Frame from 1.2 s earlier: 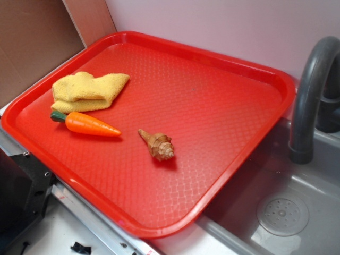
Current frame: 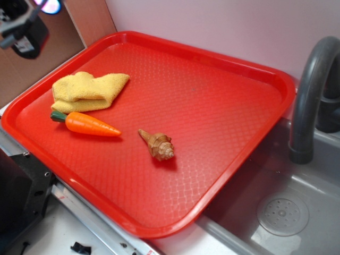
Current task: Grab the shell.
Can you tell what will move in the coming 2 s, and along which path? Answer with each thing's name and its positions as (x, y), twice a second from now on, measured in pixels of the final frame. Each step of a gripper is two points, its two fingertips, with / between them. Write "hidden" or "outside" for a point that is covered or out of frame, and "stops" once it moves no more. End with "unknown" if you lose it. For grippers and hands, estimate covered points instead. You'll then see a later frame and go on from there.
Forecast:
robot's right gripper: (65, 7)/(53, 39) (133, 45)/(105, 82) (167, 100)/(140, 135) (178, 134)/(152, 166) (179, 138)/(158, 164)

